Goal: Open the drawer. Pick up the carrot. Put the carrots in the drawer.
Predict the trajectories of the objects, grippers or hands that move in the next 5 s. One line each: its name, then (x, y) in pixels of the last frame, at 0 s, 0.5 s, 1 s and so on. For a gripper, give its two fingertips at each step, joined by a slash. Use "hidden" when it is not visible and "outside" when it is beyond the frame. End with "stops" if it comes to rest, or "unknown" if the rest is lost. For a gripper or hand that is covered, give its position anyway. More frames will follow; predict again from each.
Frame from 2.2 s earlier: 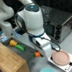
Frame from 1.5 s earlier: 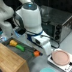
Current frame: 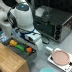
orange toy carrot: (29, 50) (26, 50) (26, 50) (24, 50) (23, 50) (22, 50) (24, 52) (25, 53) stops
gripper: (33, 50)/(29, 48) (30, 51)/(27, 48) (29, 51)/(26, 49) (28, 51)/(25, 48) (26, 50)/(23, 48) (26, 50)/(23, 48) (27, 51)/(21, 48) (27, 52)/(21, 47) (26, 50)/(20, 45) (25, 49)/(22, 43) (24, 49)/(24, 41)

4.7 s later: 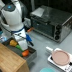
gripper: (25, 49)/(22, 43) (24, 48)/(24, 41) (24, 46)/(27, 38) (25, 44)/(30, 37) (26, 44)/(31, 37) (25, 42)/(32, 36) (25, 41)/(31, 35) (26, 42)/(32, 36) (27, 43)/(33, 37) (26, 44)/(33, 38) (25, 45)/(32, 39)

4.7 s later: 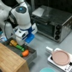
orange toy carrot: (25, 53) (24, 54) (23, 55) (22, 55) (21, 56) (20, 57) (20, 57) stops
grey fabric drawer: (19, 51) (19, 52) (18, 53) (17, 53) (15, 54) (15, 55) (14, 56) stops
yellow toy pepper: (13, 43) (13, 44) (12, 44) (10, 45) (9, 45) (8, 46) (8, 46) stops
green toy cucumber: (20, 48) (20, 49) (19, 49) (17, 50) (16, 51) (15, 51) (15, 52) stops
gripper: (26, 44)/(32, 38) (25, 45)/(31, 39) (23, 45)/(30, 40) (22, 45)/(29, 39) (20, 46)/(27, 40) (18, 47)/(26, 41) (19, 47)/(27, 41) (19, 47)/(27, 41) (21, 45)/(29, 39) (25, 41)/(33, 34) (28, 36)/(36, 30)

